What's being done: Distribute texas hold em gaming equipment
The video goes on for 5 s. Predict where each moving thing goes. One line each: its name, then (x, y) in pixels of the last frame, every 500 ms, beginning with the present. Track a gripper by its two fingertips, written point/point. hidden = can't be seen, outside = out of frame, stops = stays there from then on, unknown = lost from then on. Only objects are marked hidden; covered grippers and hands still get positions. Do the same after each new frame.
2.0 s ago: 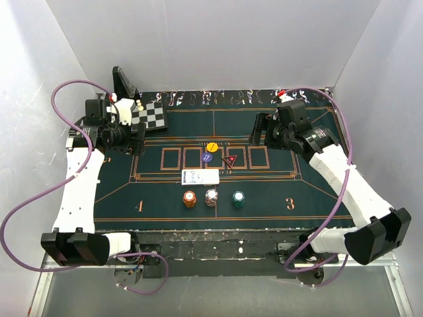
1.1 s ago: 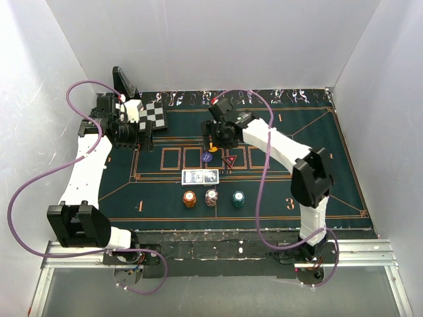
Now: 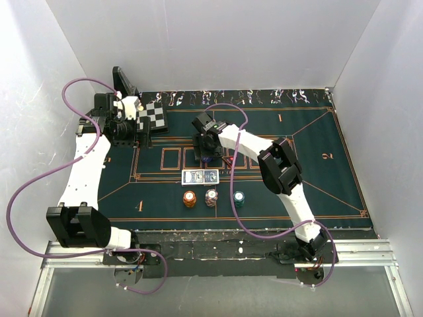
blue round blind button: (207, 157) hidden hidden (193, 154) (193, 154) (193, 154) (192, 155) (178, 161) hidden (172, 161) (172, 161)
robot's left gripper: (128, 144)/(151, 145) (125, 144)/(148, 144) (119, 147)/(142, 145) (118, 149)/(141, 147) (120, 149)/(142, 147) (121, 149)/(144, 147) (121, 149)/(144, 147) (120, 149)/(143, 147) (117, 150)/(140, 148) (124, 152)/(145, 151) (156, 152)/(174, 156)
robot's right gripper: (199, 161)/(213, 159) (201, 161)/(210, 159) (165, 175)/(170, 171) (179, 154)/(193, 149) (185, 150)/(199, 146) (187, 154)/(201, 150) (188, 154)/(197, 152) (177, 162)/(185, 160) (157, 176)/(165, 174) (174, 164)/(188, 162) (217, 144)/(230, 146)

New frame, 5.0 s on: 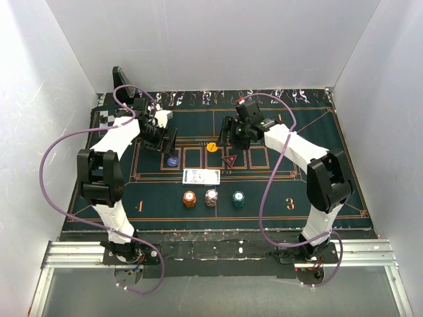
blue round blind button: (172, 161) (172, 161) (172, 161) (169, 162) (163, 162) (160, 162) stops
robot's left gripper: (157, 152)/(175, 156) (168, 155)/(185, 161) (169, 153)/(183, 161) (169, 154)/(178, 160) (159, 158)/(167, 165) (143, 156)/(161, 168) (144, 141)/(163, 151) (142, 144)/(161, 153) (138, 146)/(158, 154) stops
robot's right gripper: (218, 145)/(231, 147) (227, 151)/(240, 154) (227, 154)/(239, 157) (227, 153)/(238, 156) (219, 155)/(229, 158) (207, 157)/(217, 159) (208, 151)/(213, 153) (211, 141)/(216, 143) (215, 138)/(221, 140) (199, 150)/(204, 151) (203, 143)/(207, 145)

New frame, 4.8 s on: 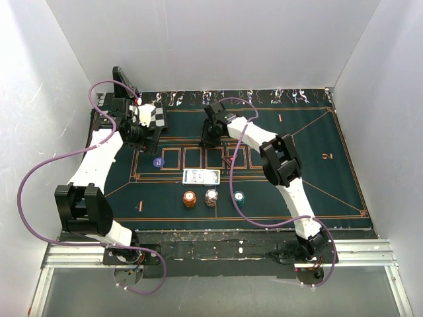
red and black triangular marker: (229, 160) (229, 160) (229, 160) (233, 162) (246, 172) (257, 183) (258, 187) (258, 187) (258, 187) hidden hidden
robot's left gripper: (135, 145)/(156, 152) (134, 147)/(155, 153) (133, 147)/(154, 153) (132, 147)/(153, 153) (129, 147)/(152, 153) (129, 148)/(151, 155) (131, 149)/(153, 157) (128, 153)/(150, 159) (122, 156)/(146, 159) (119, 155)/(143, 158) (119, 156)/(143, 159)
robot's right gripper: (201, 145)/(205, 147) (208, 134)/(213, 136) (213, 148)/(223, 149) (218, 155)/(225, 154) (241, 163)/(244, 163) (265, 178)/(267, 178) (255, 170)/(265, 171) (196, 168)/(214, 162) (185, 194)/(201, 184) (183, 203)/(198, 193) (185, 202)/(197, 195)

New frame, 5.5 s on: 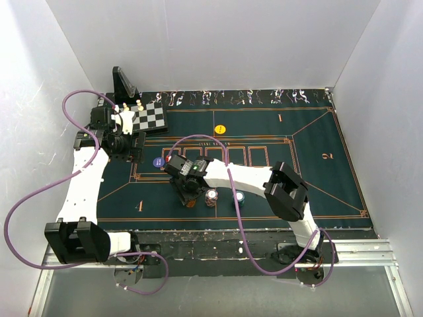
small stack of orange poker chips: hidden hidden (188, 192) hidden hidden hidden (164, 174) stops
robot's right gripper: (186, 203)/(194, 198) (187, 200)/(195, 195) (179, 189)/(187, 184) (165, 180)/(173, 175) (163, 177)/(170, 173) (158, 177)/(170, 171) (157, 166)/(172, 159) (179, 196)/(196, 186) (182, 202)/(199, 191) (183, 207)/(198, 197) (183, 204)/(194, 198)

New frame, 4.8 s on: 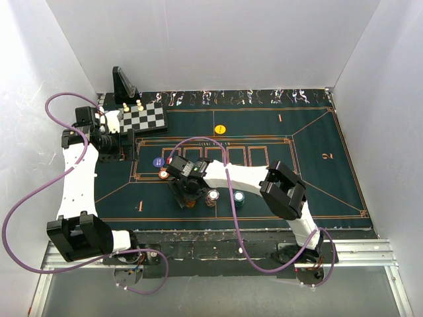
small stack of orange poker chips: (190, 198) (190, 198) (190, 198) hidden hidden (233, 133) stops
robot's left gripper: (115, 160)/(138, 158) (114, 159)/(137, 158) (114, 159)/(137, 158) (114, 159)/(137, 158) (114, 160)/(137, 158) (119, 160)/(141, 160) (121, 159)/(143, 159) (123, 158)/(144, 157) (117, 159)/(140, 157) stops
robot's right gripper: (183, 206)/(196, 198) (185, 204)/(193, 198) (186, 202)/(194, 197) (185, 190)/(193, 186) (224, 133)/(233, 133) (230, 134)/(238, 134) (226, 136)/(239, 137) (215, 133)/(233, 132) (180, 195)/(196, 184) (182, 204)/(198, 193) (185, 207)/(198, 198)

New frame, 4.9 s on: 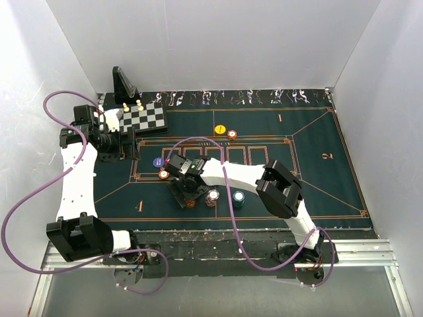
small stack of orange poker chips: (190, 199) (190, 199) (190, 199) (190, 199) hidden hidden (263, 167) (264, 172) (264, 172) hidden hidden
robot's right gripper: (185, 207)/(198, 197) (187, 207)/(197, 200) (187, 205)/(195, 199) (187, 204)/(194, 199) (185, 194)/(193, 189) (236, 170)/(245, 169) (259, 167)/(268, 169) (259, 173)/(273, 175) (240, 158)/(258, 159) (207, 182)/(226, 176) (203, 196)/(221, 189)

